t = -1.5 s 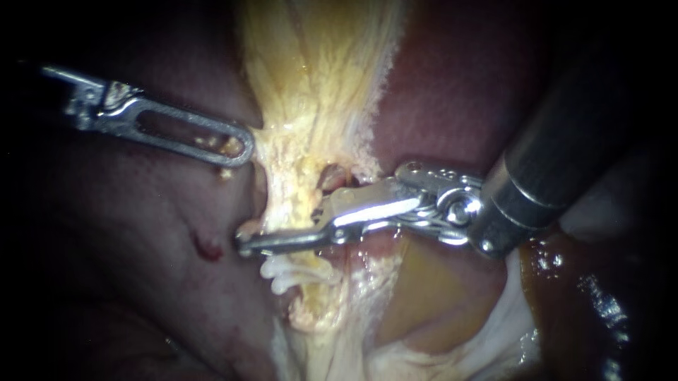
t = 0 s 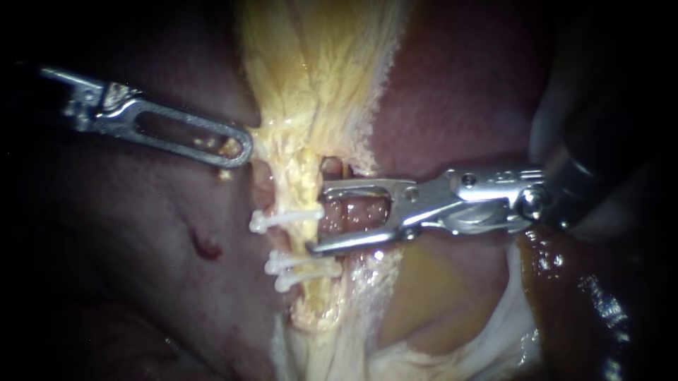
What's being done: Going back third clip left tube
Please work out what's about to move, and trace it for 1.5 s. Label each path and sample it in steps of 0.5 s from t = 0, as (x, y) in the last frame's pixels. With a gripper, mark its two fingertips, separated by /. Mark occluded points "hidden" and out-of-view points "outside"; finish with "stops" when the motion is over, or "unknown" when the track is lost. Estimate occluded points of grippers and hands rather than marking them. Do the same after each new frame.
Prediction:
white surgical clip: (286, 219) (287, 219) (290, 221) (307, 223)
yellowish tissue tube: (302, 233) (303, 233) (306, 234) (319, 233)
left gripper: (251, 147)/(249, 151) (252, 147)/(250, 151) (256, 150)/(254, 155) (295, 160)/(292, 165)
right gripper: (314, 189)/(308, 249) (379, 183)/(381, 249) (411, 181)/(415, 249) (421, 181)/(426, 249)

